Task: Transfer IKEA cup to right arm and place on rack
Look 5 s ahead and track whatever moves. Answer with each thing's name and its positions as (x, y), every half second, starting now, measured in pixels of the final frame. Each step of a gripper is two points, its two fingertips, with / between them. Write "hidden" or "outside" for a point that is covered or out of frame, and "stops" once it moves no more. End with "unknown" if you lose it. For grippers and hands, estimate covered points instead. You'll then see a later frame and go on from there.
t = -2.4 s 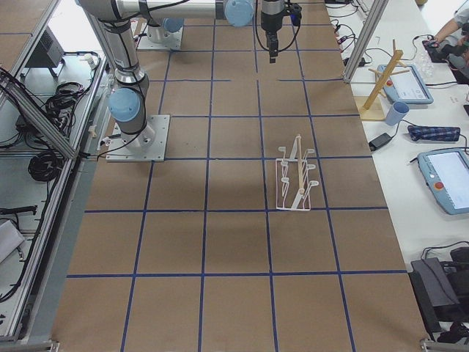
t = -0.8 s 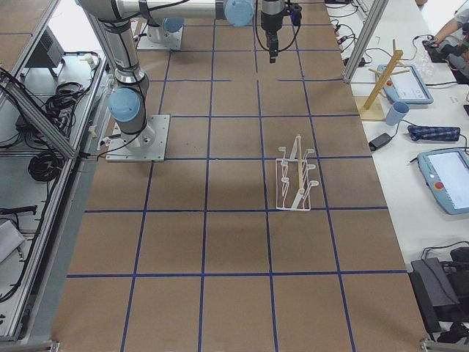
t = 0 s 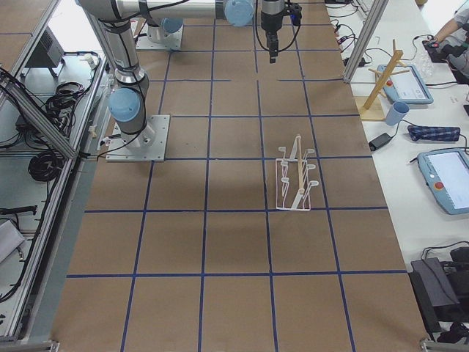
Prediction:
robot's left gripper: outside outside (261, 7)/(261, 7) (263, 10)/(263, 9) (261, 11)/(261, 10) (261, 9)/(261, 8) (261, 13)/(261, 13) stops
robot's right gripper: (270, 47)/(273, 62) (270, 46)/(272, 61) (270, 46)/(273, 60) (269, 44)/(271, 61) (269, 38)/(269, 62) (269, 16)/(267, 43) outside/(263, 26) (268, 4)/(264, 30) outside/(265, 25) stops

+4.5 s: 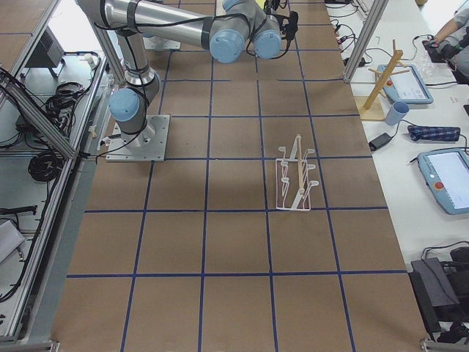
yellow cup: (259, 4) (259, 4) (259, 4) (259, 4) (259, 4) (259, 4) (260, 28) (261, 52) (263, 77) (271, 109) (276, 132)
robot's left gripper: (259, 17)/(260, 16) (260, 14)/(261, 13) (262, 10)/(262, 10) (261, 13)/(261, 12) (260, 13)/(260, 13) (258, 18)/(263, 7) (259, 21)/(269, 1) (259, 22)/(268, 11) (258, 3)/(264, 5) outside outside
robot's right gripper: outside/(266, 21) outside/(268, 23) outside/(268, 23) outside/(267, 22) outside/(267, 18) outside/(267, 17) (269, 0)/(267, 18) (263, 20)/(262, 38) (270, 67)/(270, 81) (278, 97)/(278, 110) (283, 124)/(284, 137)

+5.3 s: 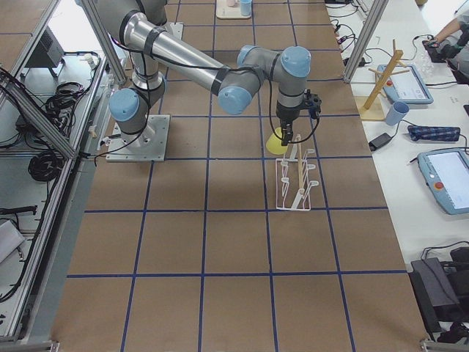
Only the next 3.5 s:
yellow cup: (278, 142) (281, 144) (282, 147) (281, 151) (280, 154) stops
robot's right gripper: (284, 131)/(285, 144) (287, 134)/(288, 147) (288, 136)/(290, 149) (288, 139)/(290, 152) (290, 132)/(293, 151) (279, 109)/(281, 128) (261, 79)/(262, 98) (259, 47)/(259, 63)

